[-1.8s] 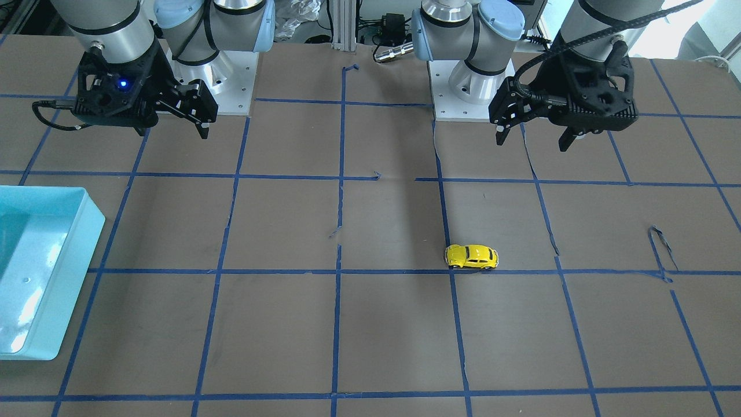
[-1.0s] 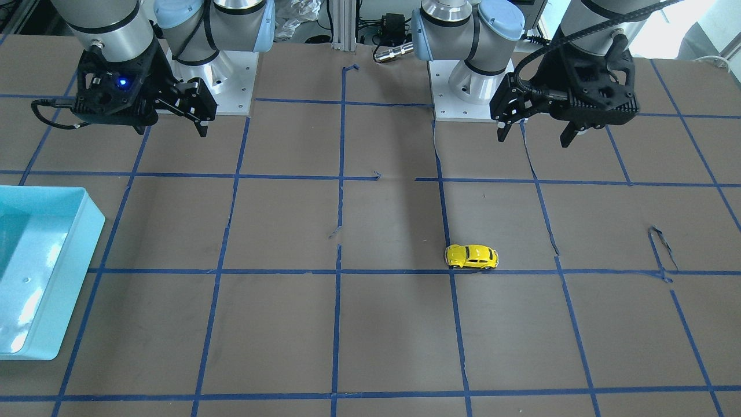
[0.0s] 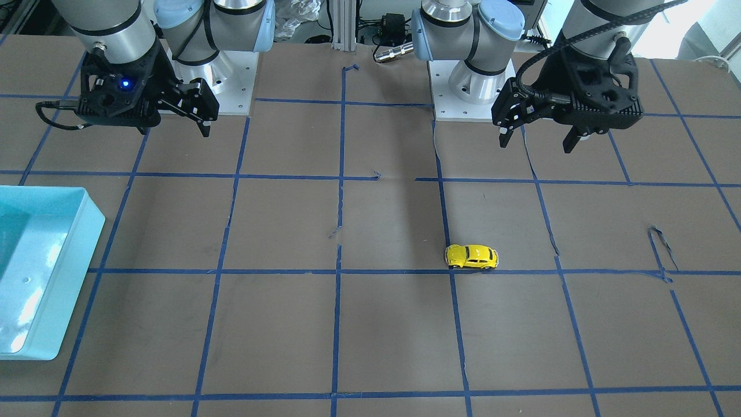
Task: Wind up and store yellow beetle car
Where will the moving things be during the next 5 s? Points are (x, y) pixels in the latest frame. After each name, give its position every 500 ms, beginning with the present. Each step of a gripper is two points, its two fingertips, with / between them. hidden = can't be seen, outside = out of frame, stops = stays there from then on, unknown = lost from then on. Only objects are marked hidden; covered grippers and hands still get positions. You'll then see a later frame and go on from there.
robot's left gripper: (562, 149)/(504, 144) (563, 149)/(505, 145) (559, 151)/(502, 146) (534, 172)/(486, 154) (504, 214)/(475, 183) (483, 240)/(471, 205) (478, 264)/(473, 229) (476, 271)/(472, 236) (475, 273)/(472, 239) (474, 272)/(471, 242) (473, 269)/(471, 251)

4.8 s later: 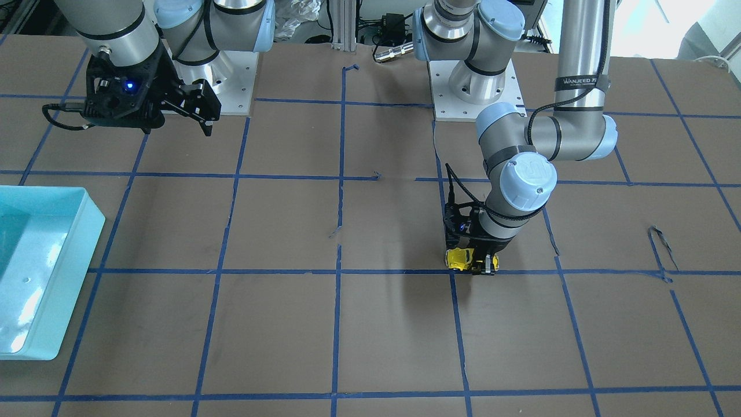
yellow beetle toy car: (472, 259) (487, 260) (502, 260) (515, 260) (523, 259) (531, 259) (482, 261) (416, 264) (340, 269) (237, 277) (135, 284)
robot's left gripper: (472, 269)/(471, 249) (477, 269)/(475, 251) (501, 269)/(497, 251) (517, 269)/(513, 251) (524, 267)/(520, 250) (532, 266)/(527, 249) (535, 267)/(529, 246) (542, 273)/(531, 239) (536, 276)/(522, 240) (514, 261)/(488, 222) (511, 212)/(465, 183)
robot's right gripper: (207, 132)/(152, 130) (207, 132)/(152, 130) (208, 132)/(152, 130) (208, 132)/(153, 130) (208, 132)/(153, 130) (208, 132)/(153, 130) (208, 132)/(153, 130) (208, 132)/(153, 130) (208, 131)/(153, 130) (208, 135)/(152, 133) (201, 154)/(144, 164)

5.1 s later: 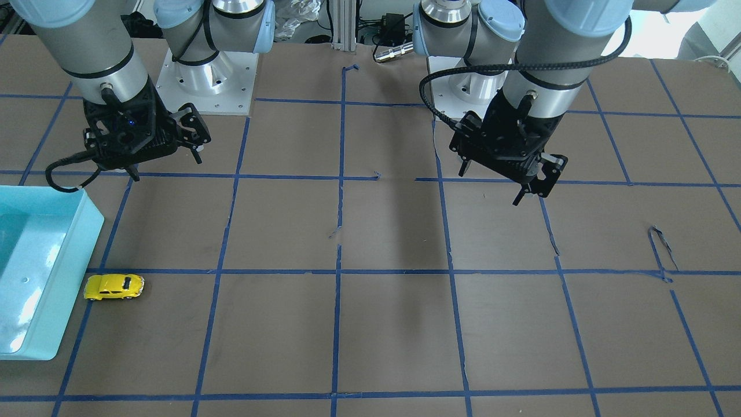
yellow beetle toy car: (113, 286) (113, 286) (113, 286) (113, 286) (113, 286) (112, 286) (111, 286) (103, 283) (77, 272) (31, 252) (0, 250)
robot's left gripper: (514, 201)/(465, 175) (531, 172)/(472, 162) (540, 161)/(482, 156) (552, 154)/(493, 151) (554, 153)/(495, 150) stops
robot's right gripper: (197, 159)/(141, 174) (160, 193)/(115, 229) (138, 227)/(107, 271) (122, 259)/(99, 303) (120, 267)/(99, 310) (129, 262)/(111, 303) (118, 272)/(112, 292) (108, 275)/(102, 297) (64, 253)/(54, 279) outside outside

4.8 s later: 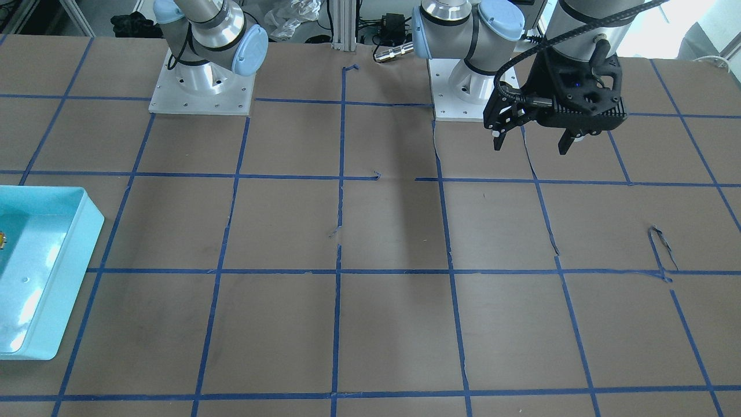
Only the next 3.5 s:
yellow beetle toy car: (0, 240) (0, 265) (8, 271) (17, 275) (24, 278) stops
robot's left gripper: (558, 151)/(499, 147) (557, 150)/(499, 147) (558, 151)/(499, 147) (558, 151)/(499, 147) (559, 150)/(499, 147) (564, 149)/(504, 146) (573, 142)/(515, 141) (572, 142)/(514, 140)
robot's right gripper: outside outside (12, 262)/(2, 284) (1, 238)/outside (14, 192)/outside (50, 173)/outside (134, 168)/(77, 163) (193, 146)/(137, 139)

